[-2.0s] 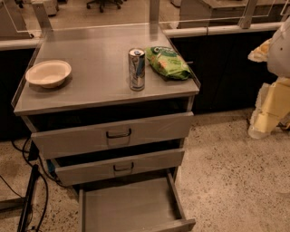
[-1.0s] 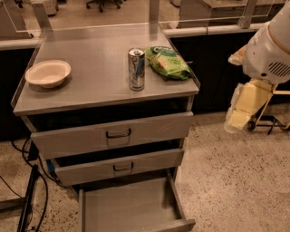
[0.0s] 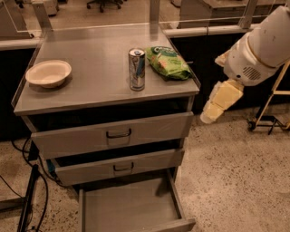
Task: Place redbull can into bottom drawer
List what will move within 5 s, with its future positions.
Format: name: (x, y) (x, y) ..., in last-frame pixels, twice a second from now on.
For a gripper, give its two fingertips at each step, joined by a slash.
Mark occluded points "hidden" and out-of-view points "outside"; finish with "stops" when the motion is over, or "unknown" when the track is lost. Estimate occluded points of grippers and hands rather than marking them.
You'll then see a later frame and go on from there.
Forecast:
robot gripper with yellow fingers: (205, 120)/(216, 61) (195, 116)/(209, 60) (185, 112)/(202, 59) (174, 106)/(193, 57) (160, 97)/(180, 51) (151, 91)/(172, 48) (142, 91)/(164, 49) (137, 86)/(158, 48) (133, 84)/(153, 49) (131, 84)/(150, 52) (128, 83)/(146, 54)

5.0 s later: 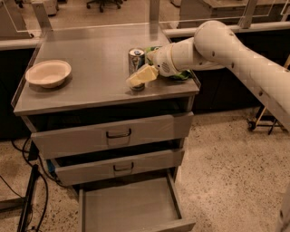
silver and blue Red Bull can: (137, 69) (138, 67) (137, 65) (136, 66) (136, 71) (136, 75) (136, 79) (137, 87) (138, 114) (139, 119) (140, 135)
robot gripper with yellow fingers: (128, 83)/(146, 54) (131, 76)/(141, 60) (130, 73)/(139, 61) (129, 74)/(138, 62) (128, 79)/(138, 65) (128, 85)/(138, 69) (128, 88)/(138, 72) (128, 96)/(139, 81) (129, 123)/(140, 107) (130, 128)/(140, 113) (131, 143)/(141, 129)

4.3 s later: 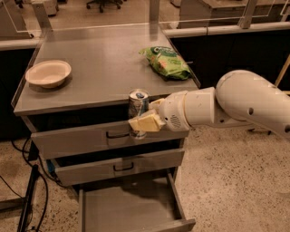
silver and blue Red Bull can: (139, 114) (139, 130) (140, 140) (141, 147) (144, 155) (142, 162) (140, 173) (139, 181) (139, 183) (139, 185) (138, 187)
robot gripper with yellow fingers: (129, 123)/(140, 107) (131, 138)/(141, 124) (132, 147)/(141, 134) (132, 154)/(142, 141) (135, 162)/(145, 150) (133, 169)/(143, 157) (132, 178)/(141, 167) (132, 186)/(140, 176) (132, 187)/(140, 178) (132, 188)/(140, 180) (131, 190)/(139, 182)

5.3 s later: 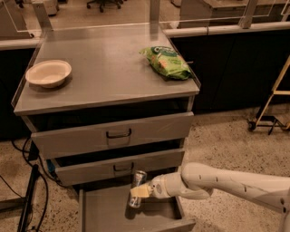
silver and blue Red Bull can: (137, 189) (137, 193) (135, 194) (134, 195) (133, 196) (132, 201) (131, 203) (131, 206) (132, 208) stops
robot gripper with yellow fingers: (130, 192)/(138, 185) (131, 195)/(138, 188) (130, 196)/(136, 189) (128, 197)/(135, 191) (127, 198)/(134, 192) (127, 202)/(133, 196) (126, 204)/(132, 199) (126, 206)/(132, 201) (127, 207)/(133, 202) stops

